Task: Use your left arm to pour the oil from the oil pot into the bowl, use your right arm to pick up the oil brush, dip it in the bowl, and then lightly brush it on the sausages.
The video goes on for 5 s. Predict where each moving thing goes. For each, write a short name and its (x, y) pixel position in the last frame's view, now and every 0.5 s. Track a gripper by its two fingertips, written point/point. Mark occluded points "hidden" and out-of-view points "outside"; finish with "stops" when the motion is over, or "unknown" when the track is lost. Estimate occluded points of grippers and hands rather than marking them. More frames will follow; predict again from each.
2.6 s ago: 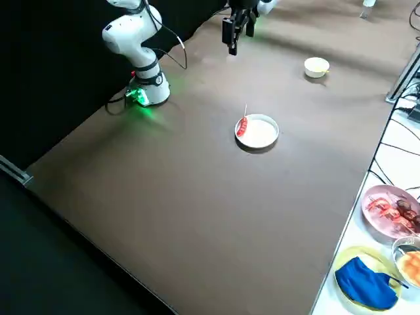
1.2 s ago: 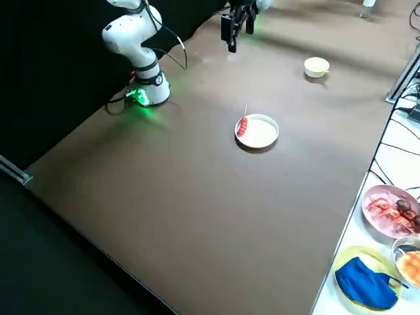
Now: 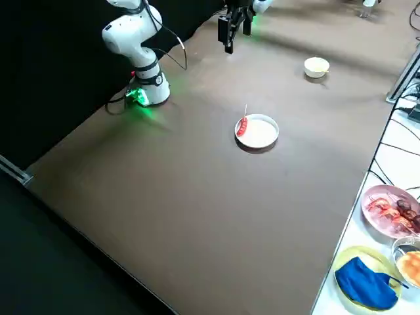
clear oil bottle with white cap: (367, 7) (367, 7) (368, 7) (371, 7) (373, 7) (372, 15) (363, 28) (354, 37) (344, 43) (335, 49) (334, 50)
robot's left gripper: outside outside/(382, 0) (367, 2)/(379, 2) (369, 6)/(378, 7) (372, 6)/(382, 8) (367, 16)/(376, 19) (357, 35)/(368, 37) (349, 46)/(360, 45) (343, 49)/(354, 49) (329, 58)/(340, 58) (330, 58)/(341, 58)
robot's right gripper: (230, 52)/(245, 35) (228, 52)/(244, 35) (226, 48)/(241, 31) (224, 36)/(238, 19) (222, 37)/(237, 20) (220, 39)/(235, 22) (220, 38)/(235, 22) (221, 36)/(237, 19) (223, 33)/(238, 16) (224, 31)/(239, 14) (225, 28)/(239, 11)

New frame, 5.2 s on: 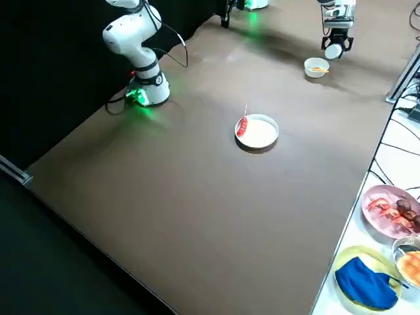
clear oil bottle with white cap: (334, 50) (339, 48) (344, 47) (350, 42) (359, 26) (368, 12) (369, 7) (370, 3) (367, 3) stops
robot's left gripper: (330, 58)/(340, 59) (329, 59)/(340, 59) (337, 56)/(348, 56) (343, 49)/(353, 51) (352, 33)/(361, 36) (361, 14)/(370, 17) outside/(379, 0) outside outside outside outside
robot's right gripper: (226, 27)/(239, 10) (227, 26)/(240, 9) (228, 25)/(241, 8) (226, 27)/(240, 10) (232, 31)/(244, 14) (270, 38)/(274, 22) (305, 62)/(310, 46) (319, 69)/(325, 54) (327, 69)/(330, 59) (326, 73)/(328, 64) (327, 74)/(329, 65)

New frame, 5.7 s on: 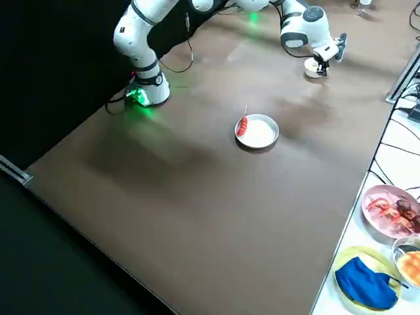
robot's right gripper: (325, 75)/(327, 67) (324, 75)/(326, 67) (325, 75)/(326, 68) (325, 75)/(327, 67) (326, 74)/(327, 69) (326, 74)/(327, 69) (327, 73)/(328, 69) (328, 72)/(328, 69) (328, 72)/(329, 70) (329, 70)/(330, 69) (337, 62)/(337, 61)

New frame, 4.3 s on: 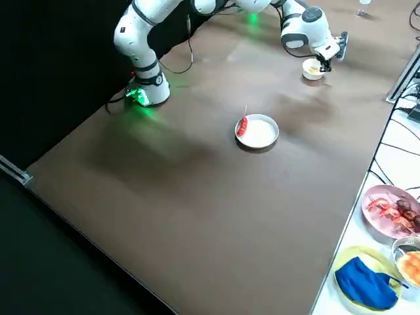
small orange oil brush: (319, 70) (321, 66) (310, 70) (297, 74) (288, 77) hidden hidden hidden hidden hidden hidden
robot's right gripper: (329, 70)/(329, 70) (331, 68)/(331, 68) (344, 59)/(345, 58) (326, 74)/(327, 73) (304, 84)/(304, 84) (297, 109)/(298, 108) (282, 126)/(282, 125) (273, 130)/(273, 129) (264, 142)/(264, 141) (266, 138)/(266, 137) (268, 128)/(268, 127)

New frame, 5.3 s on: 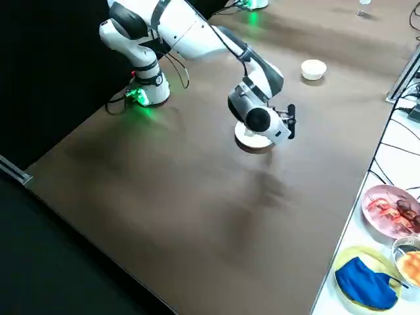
small orange oil brush: (257, 134) (271, 133) (279, 132) hidden hidden hidden hidden hidden hidden hidden (320, 72)
robot's right gripper: (274, 124)/(274, 123) (284, 120)/(284, 119) (290, 115)/(290, 114) (306, 99)/(306, 98) (331, 70)/(332, 70) (333, 70)/(334, 69) (330, 73)/(330, 73) (327, 78)/(329, 75) (333, 77)/(340, 67) (339, 90)/(346, 80) (308, 111)/(313, 102)

